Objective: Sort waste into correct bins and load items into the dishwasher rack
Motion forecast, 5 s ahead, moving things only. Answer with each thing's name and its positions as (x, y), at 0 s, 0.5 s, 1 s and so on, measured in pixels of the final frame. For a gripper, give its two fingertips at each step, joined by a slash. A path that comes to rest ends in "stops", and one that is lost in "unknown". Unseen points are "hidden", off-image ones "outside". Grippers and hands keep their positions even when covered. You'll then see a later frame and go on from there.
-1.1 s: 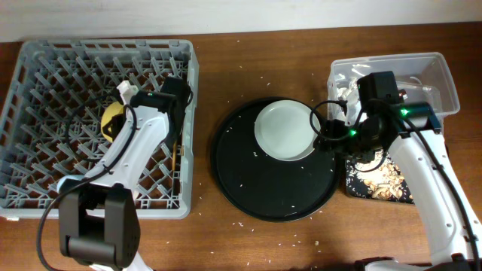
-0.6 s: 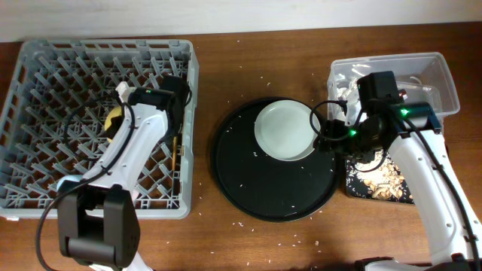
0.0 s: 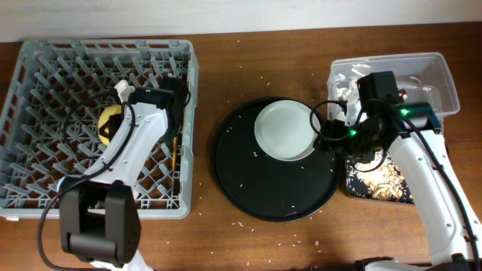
yellow bowl: (116, 125) (114, 127) (121, 126) (139, 148) (148, 156) stops
white plate: (285, 130) (285, 130) (285, 130) (285, 130) (286, 137) (286, 148) (111, 80) (110, 86) (117, 88) (124, 91) (129, 93)
robot's left gripper: (103, 132)/(103, 132) (101, 131)/(101, 131) (108, 139)/(113, 139) (118, 149)/(155, 145) (231, 120)/(260, 127) (259, 138)/(259, 138) (75, 87)/(75, 87) (67, 83)/(67, 83) (94, 95)/(106, 95) (97, 121)/(148, 115) (99, 125)/(150, 119)
robot's right gripper: (315, 145)/(339, 152) (315, 145)/(339, 152) (315, 145)/(339, 152) (315, 145)/(339, 152) (315, 145)/(339, 152) (316, 146)/(341, 153) (316, 146)/(341, 153) (316, 146)/(341, 153) (316, 147)/(341, 154) (321, 130)/(358, 131) (336, 147)/(381, 124)

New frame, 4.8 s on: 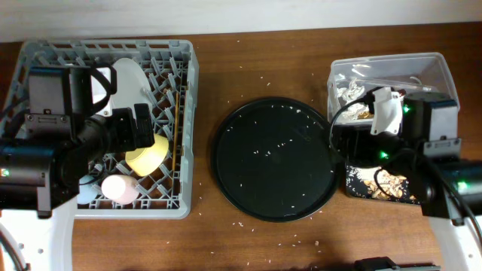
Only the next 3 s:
robot's left gripper: (99, 125)/(150, 119) (99, 125)/(150, 119) (100, 125)/(150, 119) (92, 118)/(144, 112) (100, 154)/(147, 149) (122, 175)/(162, 171) (122, 175)/(162, 171)
robot's right gripper: (322, 134)/(360, 133) (323, 178)/(361, 154) (310, 180)/(345, 158) stops

